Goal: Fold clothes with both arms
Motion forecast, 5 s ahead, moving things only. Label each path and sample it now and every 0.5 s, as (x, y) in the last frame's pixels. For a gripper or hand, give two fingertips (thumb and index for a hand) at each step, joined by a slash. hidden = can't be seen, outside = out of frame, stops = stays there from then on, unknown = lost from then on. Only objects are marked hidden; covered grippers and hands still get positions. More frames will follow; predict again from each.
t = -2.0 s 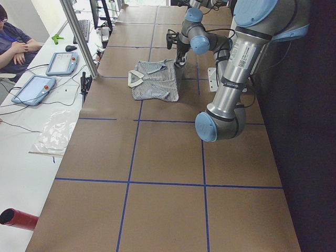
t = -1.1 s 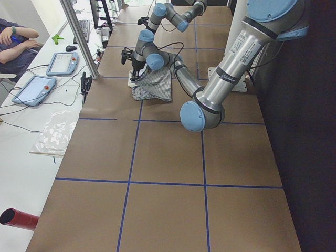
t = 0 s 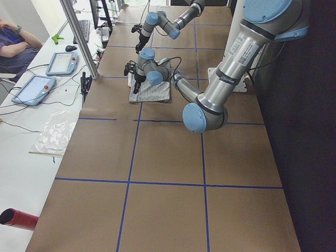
striped shirt with cream collar: (150, 80) (150, 80) (150, 80) (150, 80) (150, 80) (150, 80) (150, 80) (146, 85) (141, 91) (137, 94) (133, 97)
robot's left gripper: (135, 94)/(136, 90) (143, 94)/(147, 84) (155, 97)/(157, 86) (165, 98)/(165, 91) (167, 101)/(166, 94) (169, 102)/(169, 96) (169, 98)/(169, 98) (160, 104)/(160, 104) (124, 114)/(124, 114) (102, 115)/(102, 113) (92, 117)/(98, 110)
robot's right gripper: (137, 54)/(140, 52) (137, 47)/(141, 41) (138, 43)/(140, 37) (137, 42)/(140, 36) (137, 42)/(140, 36) (137, 42)/(140, 36) (137, 42)/(140, 36) (138, 42)/(140, 36) (137, 42)/(140, 36) (137, 42)/(140, 36) (133, 49)/(138, 45)

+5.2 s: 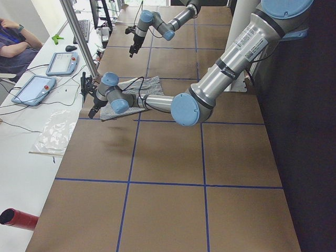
striped shirt with cream collar: (132, 98) (132, 98) (132, 98) (132, 98) (132, 98) (132, 98) (135, 94) (147, 83) (152, 77) stops
hand on the right: (3, 26)/(0, 22) (4, 23)/(2, 19) (6, 20)/(5, 16) (8, 17)/(7, 14) (8, 17)/(7, 14) (8, 17)/(7, 15) (7, 17)/(6, 15) (6, 18)/(4, 15) (4, 19)/(1, 15) stops
robot's left gripper: (91, 117)/(99, 109) (91, 117)/(99, 108) (92, 117)/(100, 107) (92, 117)/(100, 108) (92, 117)/(100, 107) (92, 116)/(100, 107) (92, 115)/(100, 105) (93, 112)/(101, 103) (93, 112)/(101, 103) (93, 112)/(101, 103) (96, 113)/(104, 104)
robot's right gripper: (131, 55)/(136, 51) (131, 72)/(136, 69) (133, 78)/(138, 75) (135, 79)/(139, 76) (135, 80)/(138, 78) (135, 79)/(136, 79) (140, 73)/(140, 73) (157, 63)/(157, 62) (163, 62)/(166, 60) (169, 58)/(171, 52) (170, 58)/(171, 52)

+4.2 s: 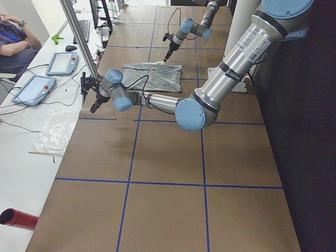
hand on the right: (4, 19)/(0, 16) (3, 20)/(0, 16) (3, 21)/(0, 17) (3, 21)/(0, 17) (3, 21)/(0, 17) (3, 21)/(0, 17) (5, 19)/(2, 16) (7, 17)/(5, 14) (9, 15)/(8, 13) stops
robot's left gripper: (93, 112)/(101, 103) (93, 112)/(101, 103) (98, 113)/(106, 103) (106, 110)/(115, 100) (108, 111)/(116, 101) stops
robot's right gripper: (164, 62)/(166, 57) (171, 59)/(172, 52) (169, 58)/(170, 52) (167, 58)/(166, 50) (173, 64)/(168, 55) (178, 68)/(173, 61) (181, 70)/(176, 64) (181, 70)/(177, 65) stops

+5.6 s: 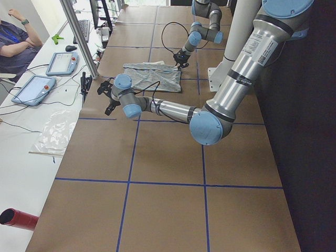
hand on the right: (10, 15)/(8, 13) (6, 19)/(3, 15) (3, 22)/(0, 17) stops
robot's right gripper: (178, 68)/(176, 66) (177, 67)/(177, 67) (177, 64)/(177, 64) (180, 58)/(180, 58) (185, 62)/(183, 58) (178, 62)/(174, 53) (167, 65)/(162, 57) (167, 66)/(163, 59) (168, 66)/(163, 59) (167, 64)/(162, 57) (165, 58)/(160, 51)

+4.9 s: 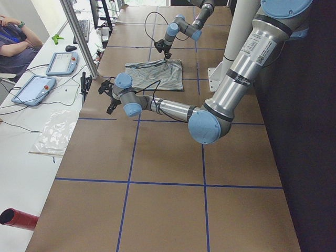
robot's left gripper: (110, 112)/(118, 102) (111, 112)/(118, 102) (111, 112)/(119, 101) (112, 112)/(120, 102) (112, 112)/(120, 102) (112, 112)/(120, 102) (113, 111)/(120, 101) (113, 110)/(120, 100) (112, 107)/(120, 96) (112, 105)/(120, 94) (112, 104)/(120, 93)
robot's right gripper: (165, 60)/(160, 53) (165, 55)/(161, 49) (159, 62)/(155, 55) (158, 64)/(155, 57) (159, 65)/(156, 58) (158, 63)/(154, 55) (157, 55)/(153, 48) (158, 52)/(155, 45) (153, 54)/(151, 46) (144, 58)/(142, 51) (145, 60)/(143, 56)

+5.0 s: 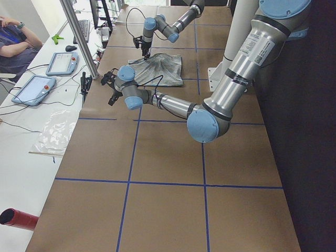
robot's left gripper: (112, 104)/(120, 93) (112, 104)/(120, 93) (112, 104)/(120, 93) (112, 104)/(120, 93) (112, 104)/(120, 93) (113, 104)/(120, 93) (118, 97)/(125, 86) (142, 85)/(145, 73) (164, 84)/(163, 72) (174, 85)/(173, 78) (177, 86)/(175, 79)
robot's right gripper: (145, 60)/(143, 56) (146, 61)/(144, 58) (145, 59)/(145, 59) (145, 57)/(145, 57) (145, 55)/(145, 55) (145, 56)/(143, 51) (145, 50)/(144, 43) (158, 40)/(160, 36) (163, 38)/(167, 38) stops

